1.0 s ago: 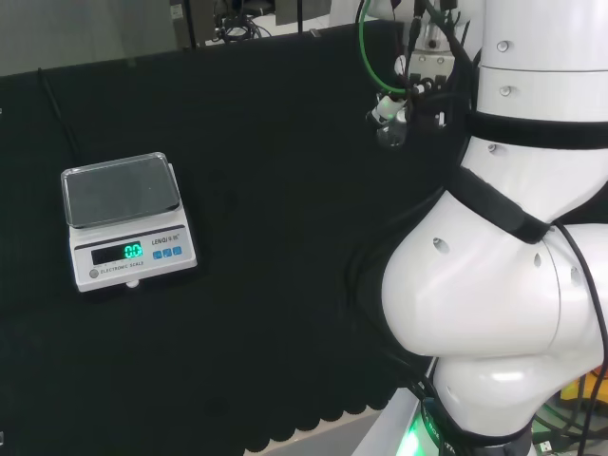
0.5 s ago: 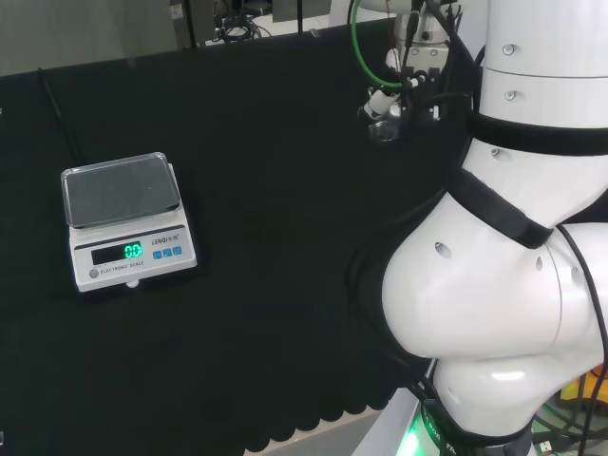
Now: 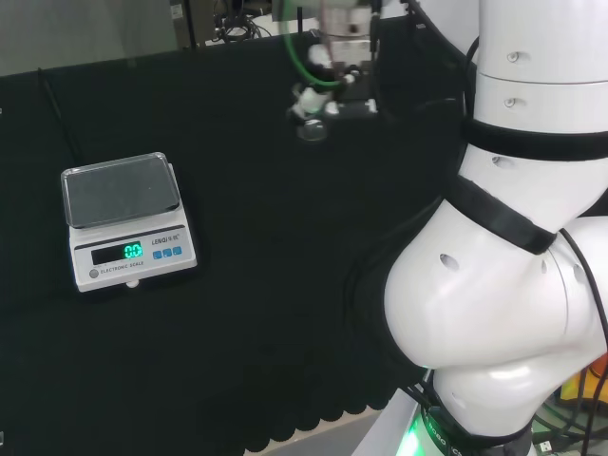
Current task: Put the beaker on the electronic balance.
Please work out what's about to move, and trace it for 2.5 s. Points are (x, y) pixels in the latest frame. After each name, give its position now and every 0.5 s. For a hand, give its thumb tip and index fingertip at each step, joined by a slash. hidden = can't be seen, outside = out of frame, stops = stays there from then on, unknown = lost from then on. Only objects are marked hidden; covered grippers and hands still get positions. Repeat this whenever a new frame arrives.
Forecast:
clear glass beaker: (312, 117) (218, 135) (123, 153) (126, 160) (128, 167) (130, 173)
robot hand: (294, 117)/(331, 109) (202, 138)/(245, 124) (110, 159)/(160, 138) (113, 165)/(160, 143) (116, 172)/(161, 148) (118, 177)/(161, 152)

